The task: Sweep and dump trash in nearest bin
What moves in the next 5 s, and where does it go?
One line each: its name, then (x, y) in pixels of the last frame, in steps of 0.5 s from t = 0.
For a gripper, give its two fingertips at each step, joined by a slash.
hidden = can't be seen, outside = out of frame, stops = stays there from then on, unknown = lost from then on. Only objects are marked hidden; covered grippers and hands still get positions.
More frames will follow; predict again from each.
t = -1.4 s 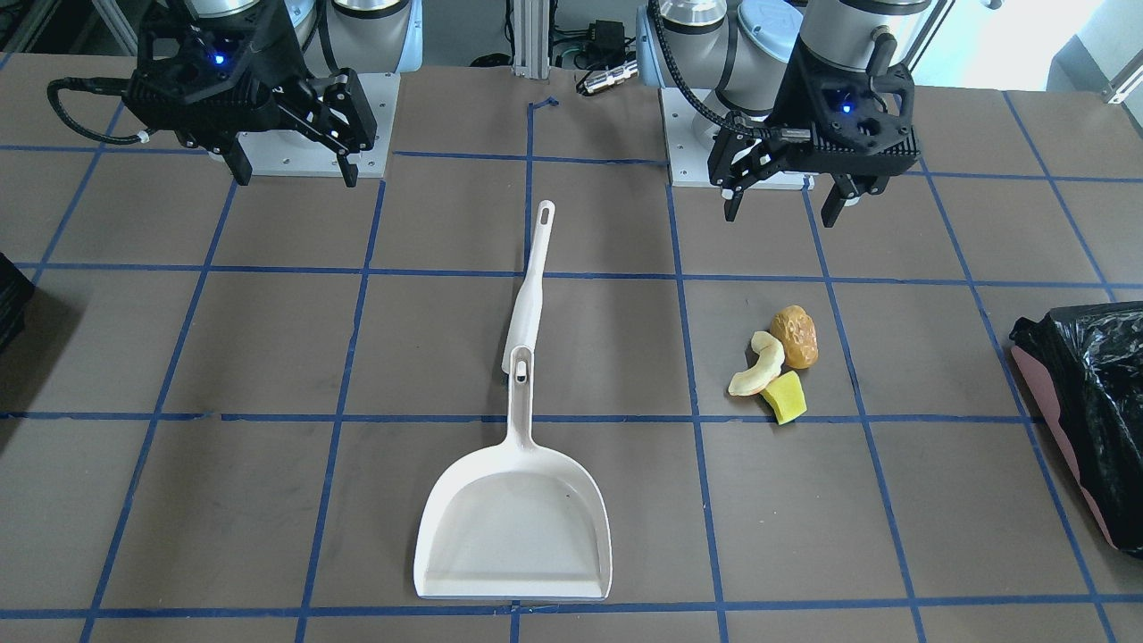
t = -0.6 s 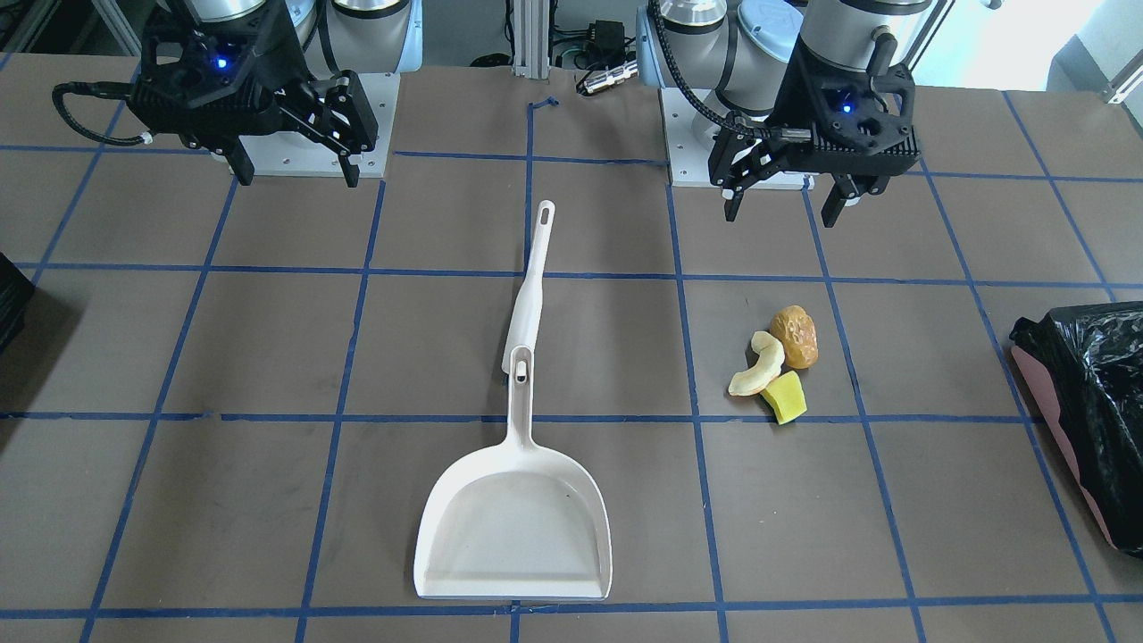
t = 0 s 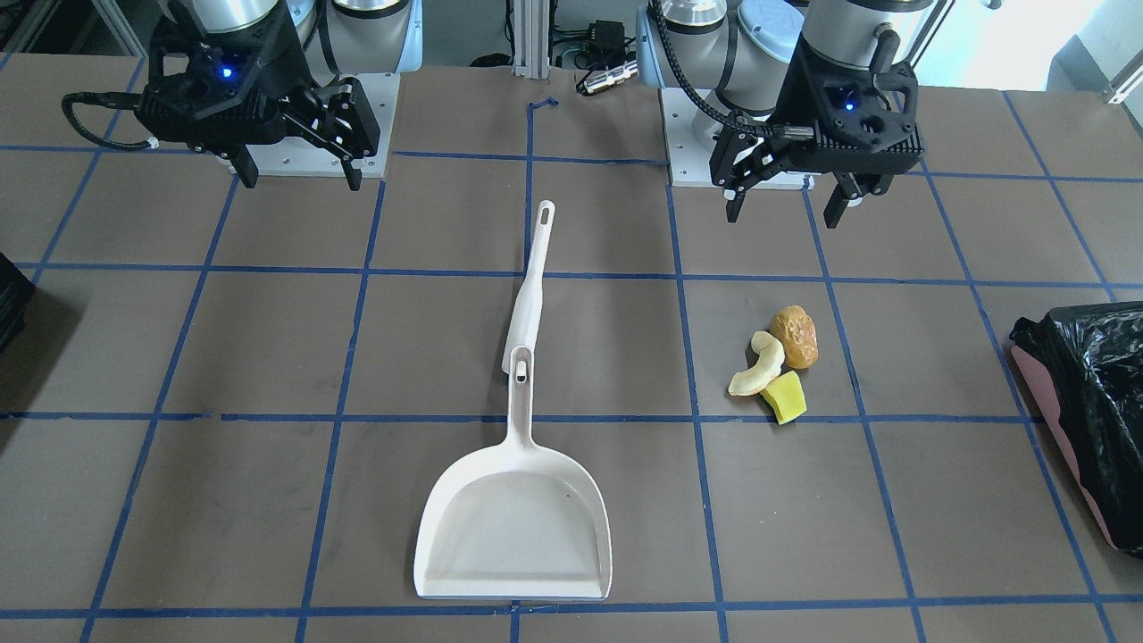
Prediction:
white dustpan: (514, 514) (514, 514) (514, 514) (514, 514) (514, 514) (514, 514) (514, 514) (514, 514) (506, 512) (529, 524) (596, 557)
robot's left gripper: (822, 223)/(733, 218) (824, 234)/(735, 228) (815, 255)/(729, 250) (797, 304)/(716, 305) (729, 365)/(648, 362) (624, 381)/(547, 374) (566, 392)/(494, 387) (546, 387)/(479, 381) (543, 387)/(487, 381) (530, 382)/(506, 380) (578, 408)/(552, 403)
robot's right gripper: (352, 184)/(256, 180) (352, 184)/(256, 180) (395, 176)/(304, 177) (456, 172)/(376, 170) (464, 173)/(385, 169) (472, 177)/(397, 171) (519, 214)/(454, 206) (557, 238)/(500, 228) (563, 241)/(511, 232) (552, 242)/(523, 237) (547, 242)/(531, 240)

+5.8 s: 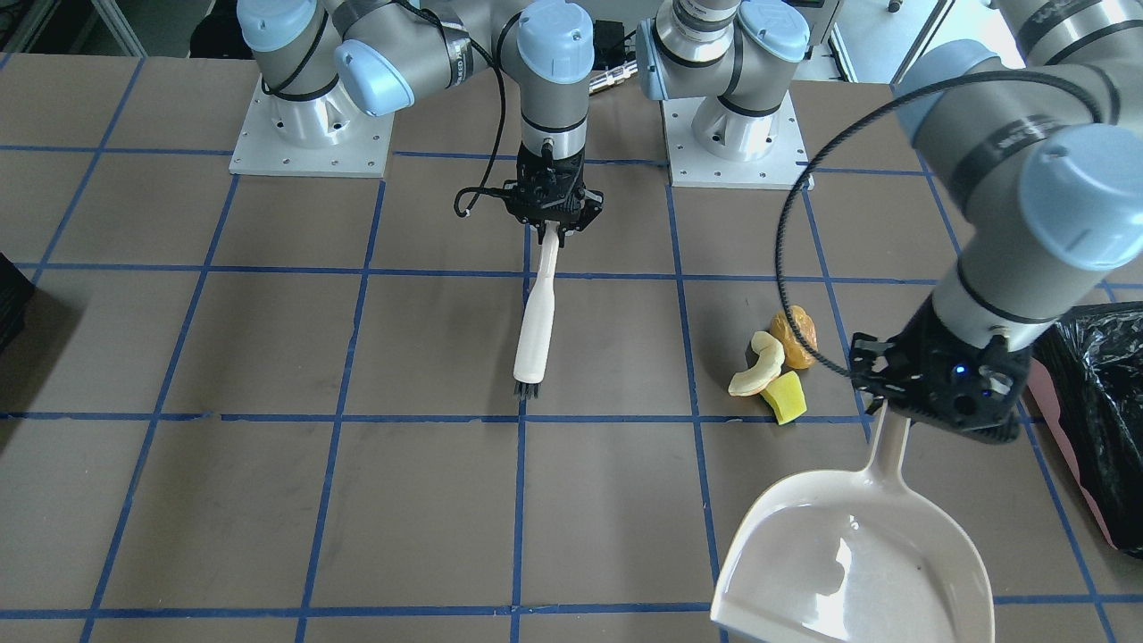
white dustpan: (859, 557) (917, 470) (953, 401) (944, 375) (927, 385) (913, 390) (908, 387) stops
white hand brush: (538, 313) (548, 315) (566, 320) (593, 328) (610, 325) (632, 325) (670, 329) (707, 333) (725, 325) (744, 317) (769, 323)
pale curved peel: (761, 366) (761, 366) (761, 366) (761, 366) (761, 366) (761, 366) (761, 366) (761, 366) (761, 366) (761, 366) (785, 373)
yellow sponge piece: (784, 398) (784, 398) (784, 398) (784, 398) (784, 398) (784, 398) (784, 398) (784, 398) (784, 398) (784, 398) (805, 410)
robot's left gripper: (900, 416)/(869, 405) (1022, 372)/(997, 353) (1089, 342)/(1074, 319) (1079, 361)/(1070, 339) (1055, 377)/(1048, 355) (1040, 391)/(1033, 369) (1032, 391)/(1027, 370) stops
robot's right gripper: (559, 245)/(542, 243) (568, 243)/(551, 240) (584, 246)/(566, 243) (615, 256)/(598, 252) (641, 262)/(625, 255) (683, 273)/(668, 264) (732, 291)/(719, 280) (758, 294)/(745, 283) (777, 282)/(763, 272) (790, 268)/(775, 259) (799, 267)/(784, 260)

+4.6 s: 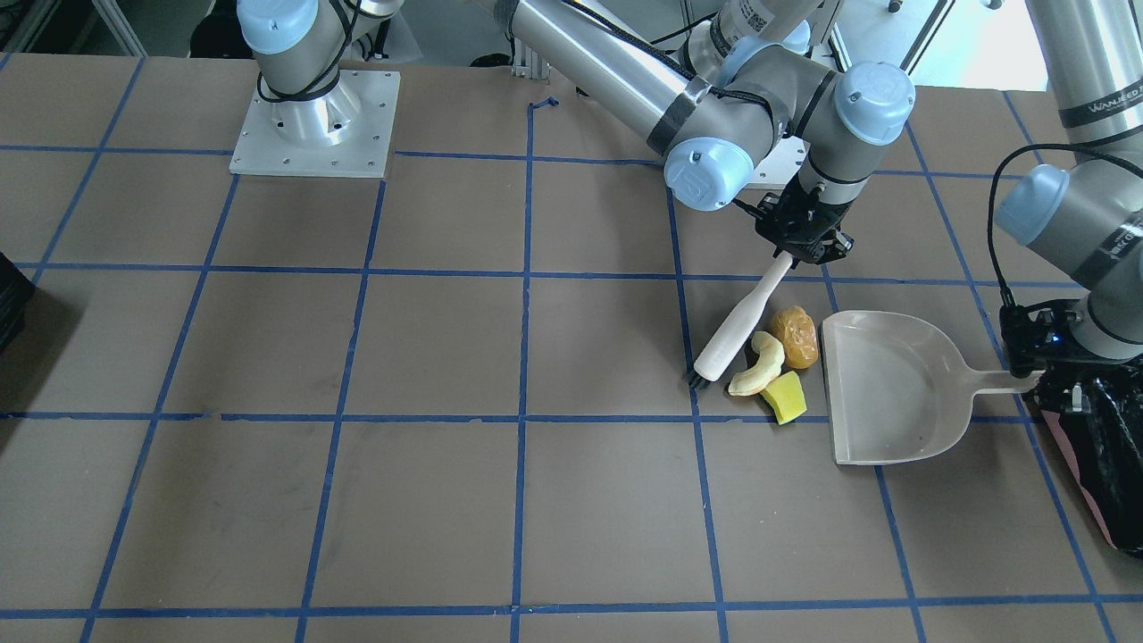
white dustpan: (904, 384) (904, 384) (904, 384) (904, 384) (904, 384) (900, 388) (895, 395) (896, 403) (986, 417) (1074, 395) (1141, 357)
white hand brush: (746, 316) (773, 324) (802, 333) (833, 346) (865, 359) (847, 374) (791, 391) (731, 403) (607, 345) (546, 314) (525, 297)
brown potato-like lump: (795, 336) (812, 330) (829, 328) (847, 331) (864, 334) (869, 339) (865, 344) (865, 349) (932, 359) (1025, 348) (1138, 329)
pale curved peel: (761, 366) (790, 374) (817, 380) (841, 383) (865, 386) (875, 389) (874, 392) (879, 396) (964, 409) (1069, 392) hidden
yellow sponge piece: (784, 398) (809, 412) (831, 424) (847, 430) (863, 437) (869, 438) (869, 436) (875, 435) (978, 452) (1092, 437) hidden
robot's left gripper: (1025, 396)/(1021, 375) (1025, 397)/(1021, 376) (1025, 399)/(1020, 377) (1024, 399)/(1020, 377) (1023, 399)/(1019, 378) (1019, 401)/(1015, 380) (1015, 407)/(1011, 386) (1010, 408)/(1002, 387) (1086, 392)/(1070, 371) outside outside
robot's right gripper: (790, 267)/(776, 258) (803, 267)/(787, 260) (826, 259)/(809, 257) (847, 259)/(830, 262) (848, 275)/(830, 280) (852, 278)/(833, 282) (832, 283)/(812, 286) (740, 303)/(720, 303) (600, 250)/(581, 249) (539, 234)/(522, 234) (524, 225)/(507, 226)

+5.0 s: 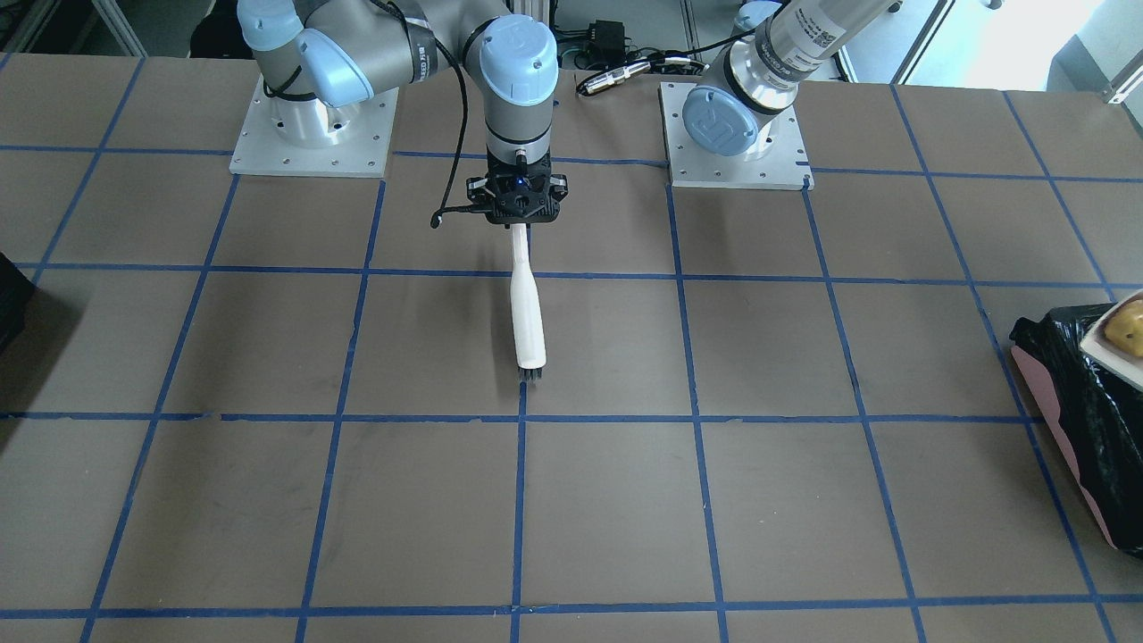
white dustpan: (1141, 357) hidden hidden hidden hidden hidden hidden hidden hidden (1141, 443) (1044, 487)
robot's right gripper: (524, 225)/(507, 226) (524, 222)/(508, 222) (526, 225)/(510, 225) (527, 227)/(510, 227) (527, 228)/(511, 228) (526, 233)/(510, 233) (527, 236)/(509, 236) (536, 236)/(500, 236) (544, 241)/(503, 242) (552, 232)/(498, 234) (529, 197)/(454, 199)

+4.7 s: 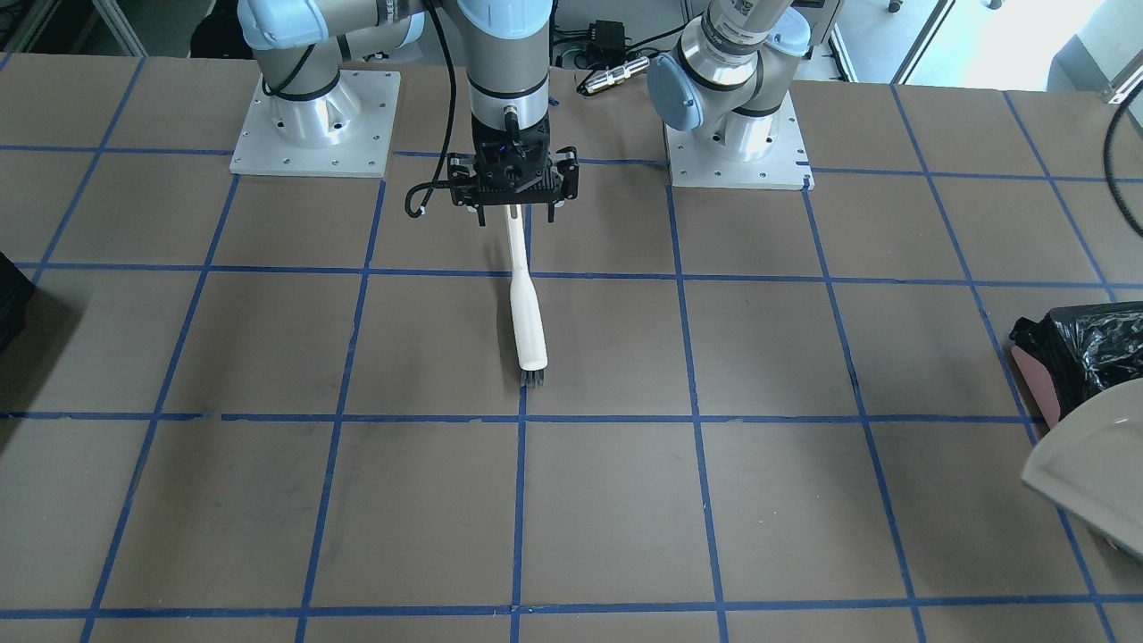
white dustpan: (1132, 464) (978, 503) (825, 542) (700, 550) (603, 527) (507, 505) (504, 504) stops
robot's left gripper: outside (1102, 396)/(1065, 383) (859, 408)/(826, 401) (682, 397)/(654, 393) (580, 377)/(554, 373) (539, 368)/(514, 365) (527, 372)/(504, 369) (528, 373)/(504, 371) (527, 373)/(503, 370) (550, 370)/(485, 363) (637, 382)/(561, 378)
robot's right gripper: (545, 220)/(485, 223) (503, 179)/(420, 179) (390, 159)/(295, 148) (350, 165)/(253, 160) (347, 149)/(255, 150) stops

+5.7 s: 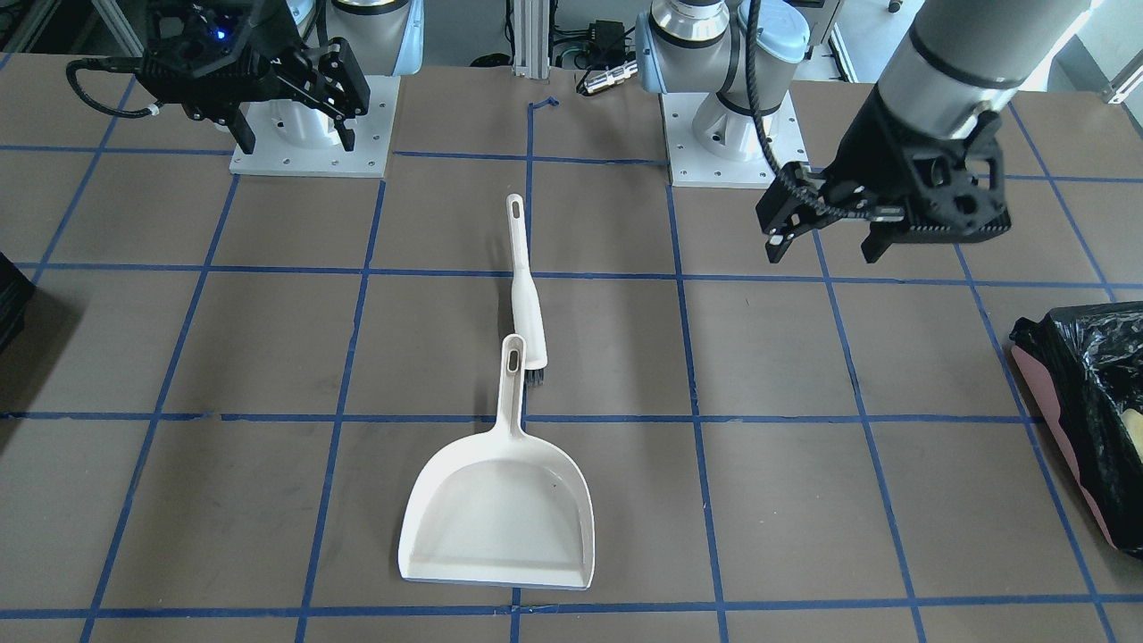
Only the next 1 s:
robot's left gripper: (853, 261)/(766, 261) (861, 201)/(777, 201) (855, 196)/(772, 196)

